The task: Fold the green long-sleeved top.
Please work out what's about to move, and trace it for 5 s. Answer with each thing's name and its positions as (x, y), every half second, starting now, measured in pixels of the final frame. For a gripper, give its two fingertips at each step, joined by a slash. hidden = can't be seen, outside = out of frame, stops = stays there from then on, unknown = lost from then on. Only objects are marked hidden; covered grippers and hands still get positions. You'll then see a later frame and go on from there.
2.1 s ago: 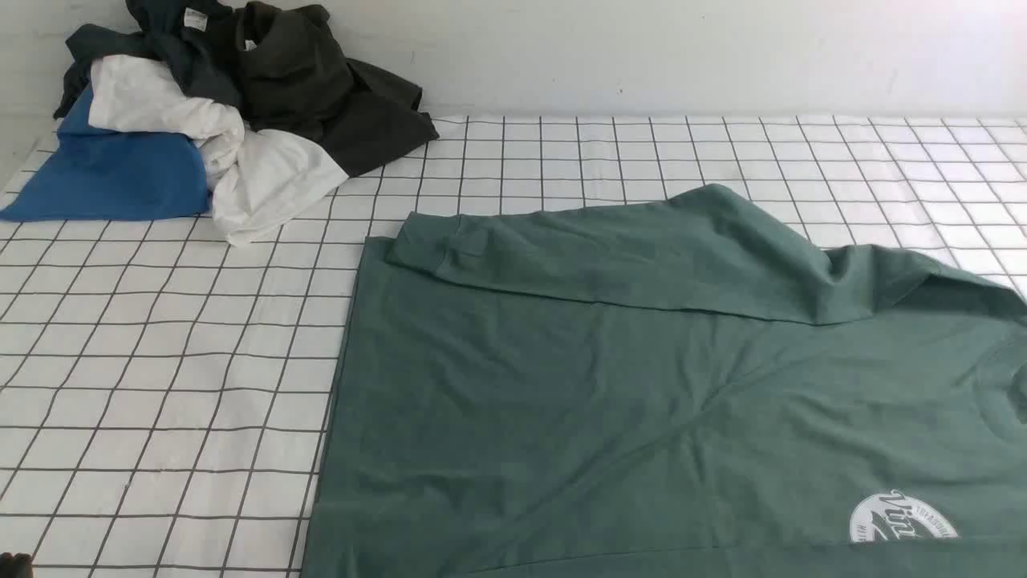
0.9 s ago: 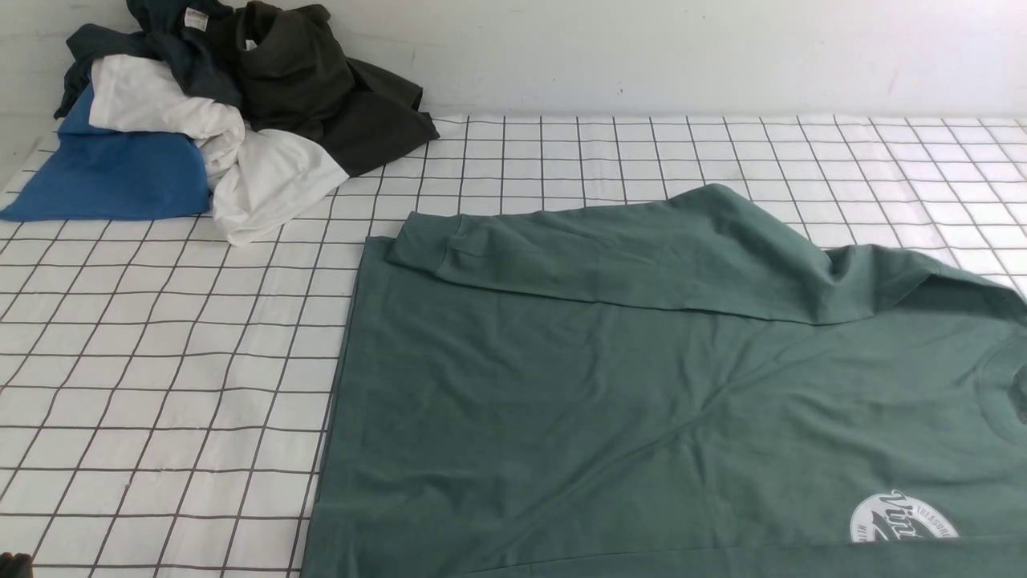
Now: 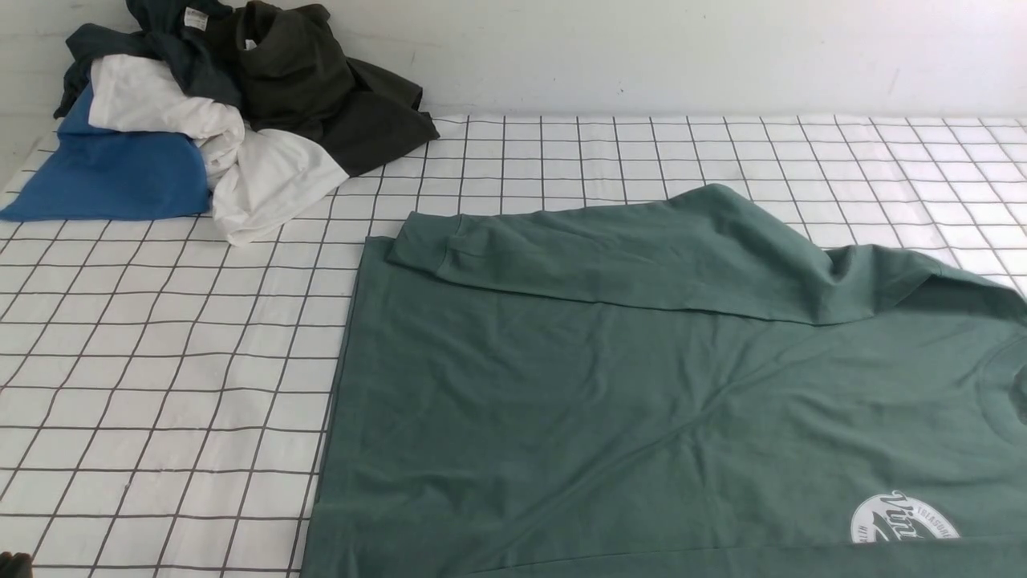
robot's left gripper: (18, 573)/(18, 573) (88, 534)/(88, 534) (79, 509)/(79, 509) (90, 505)/(90, 505) outside outside outside outside (399, 342)/(402, 345) (361, 344)/(366, 347) (329, 237)/(390, 253)
robot's right gripper: outside outside outside outside (908, 545)/(908, 545) (915, 538)/(915, 538) (912, 528)/(912, 528) (911, 526)/(911, 526) (910, 523)/(910, 523) (918, 528)/(918, 528) (962, 500)/(962, 500)

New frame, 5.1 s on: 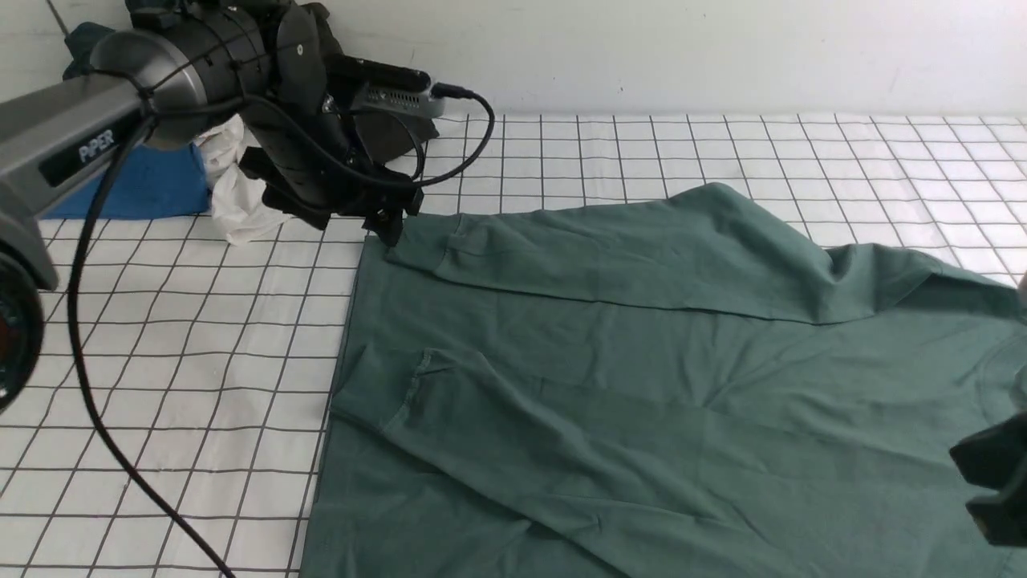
green long-sleeved top: (687, 417) (687, 417) (687, 417) (683, 422) (678, 428) stops
robot's left gripper: (334, 223)/(394, 237) (388, 253)/(440, 262) (411, 248)/(426, 250) (417, 194)/(420, 195) (327, 347)/(331, 348) (313, 451)/(325, 457) (306, 548)/outside outside outside outside outside
robot's right gripper: (969, 467)/(969, 467) (934, 441)/(934, 441) (928, 446)/(928, 446) (927, 447)/(927, 447) (932, 430)/(932, 430) (951, 490)/(951, 490) (884, 564)/(884, 564) outside outside stops

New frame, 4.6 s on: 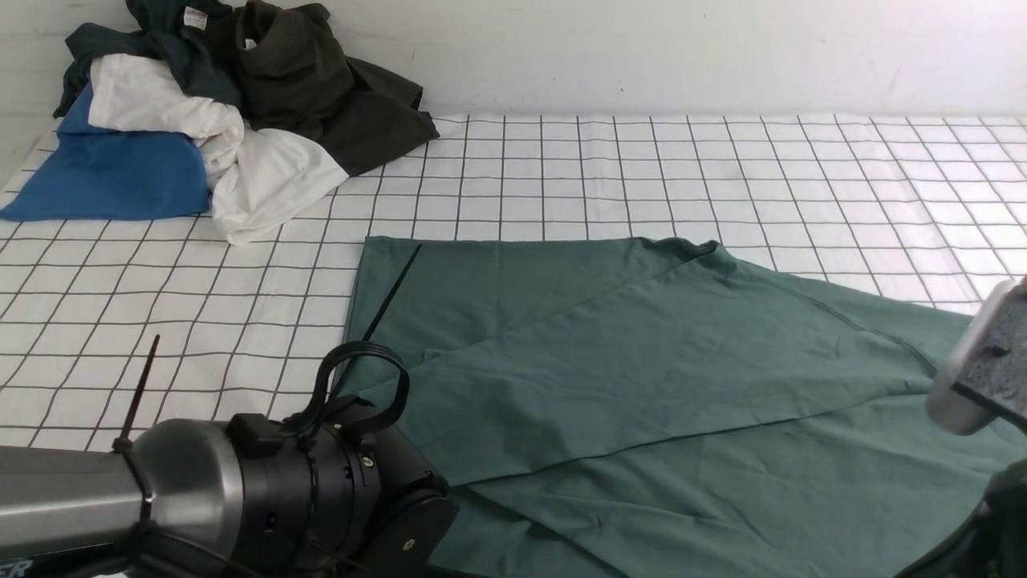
green long-sleeved top: (674, 433) (674, 433) (674, 433) (674, 433) (674, 433) (653, 439) (629, 445) (623, 446) (623, 446) (623, 444) (605, 410)
robot's left gripper: outside outside outside outside outside outside outside outside outside outside (190, 445)/(193, 449)
robot's right gripper: outside outside outside outside outside outside (952, 572)/(953, 571) outside outside outside (919, 457)/(921, 453)

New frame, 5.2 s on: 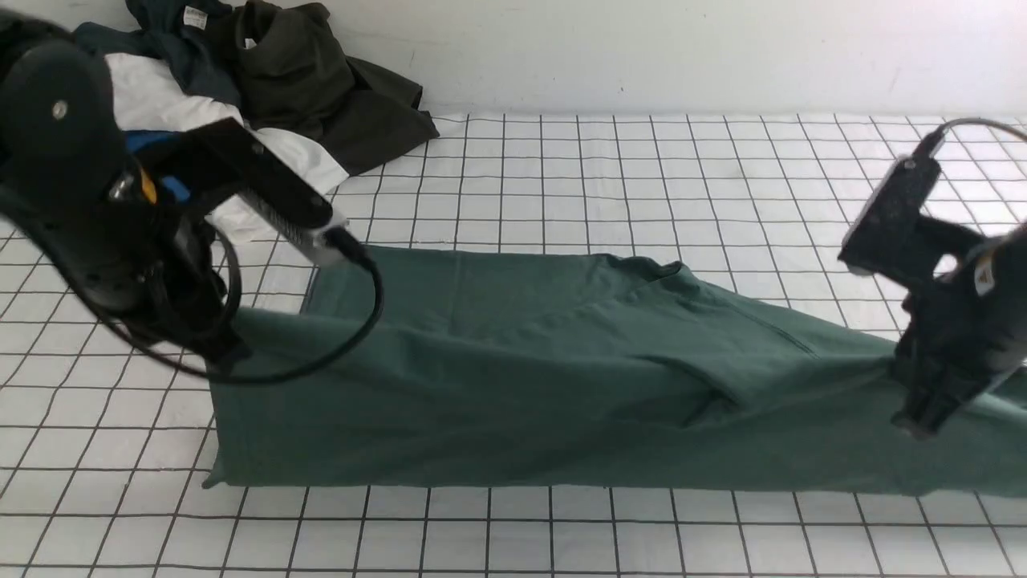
green long-sleeved top: (594, 389) (603, 353) (611, 354) (617, 354) (613, 350) (611, 348) (611, 348) (611, 348) (611, 348) (674, 356) (623, 329)
robot's left gripper: (192, 339)/(195, 342) (254, 229)/(257, 231) (276, 234)/(287, 243) (243, 202)/(289, 223) (295, 238)/(295, 238) (313, 241)/(313, 241) (340, 242)/(340, 242) stops
robot's right gripper: (913, 385)/(915, 382) (840, 296)/(842, 293) (829, 286)/(841, 277) (744, 295)/(774, 284) (683, 294)/(695, 289) (868, 188)/(884, 185) outside (1022, 412)/outside (1016, 421)/outside outside (755, 92)/(758, 91)

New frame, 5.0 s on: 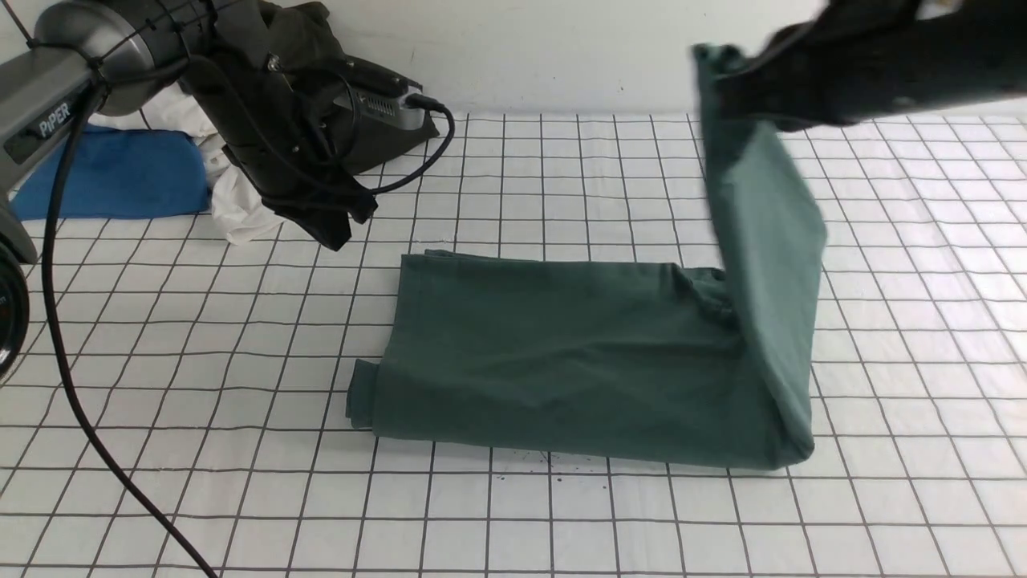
green long-sleeved top: (623, 329) (565, 360) stops
robot's left gripper: (341, 242)/(341, 242) (194, 114)/(195, 114) (378, 165)/(378, 165) (408, 227)/(408, 227) (208, 336)/(208, 336) (103, 497)/(103, 497) (9, 524)/(9, 524) (9, 530)/(9, 530) stops
robot's right gripper: (755, 92)/(758, 91) (421, 243)/(435, 237) (581, 234)/(617, 206) (754, 386)/(759, 384) (856, 274)/(856, 274) outside outside outside outside outside outside

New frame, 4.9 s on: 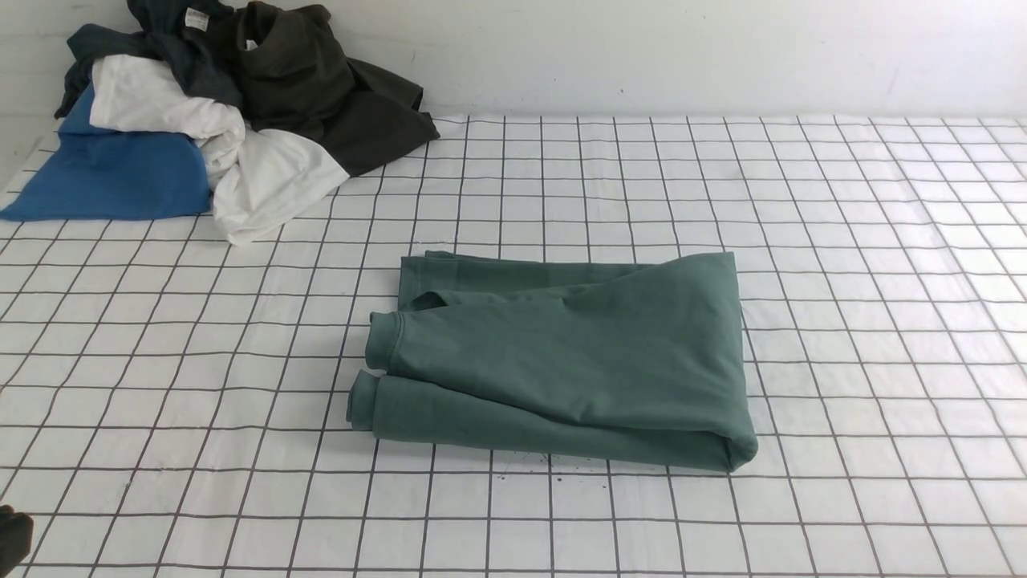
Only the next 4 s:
robot's left gripper: (10, 532)/(11, 532) (10, 532)/(11, 532) (10, 532)/(11, 532) outside outside outside outside outside outside

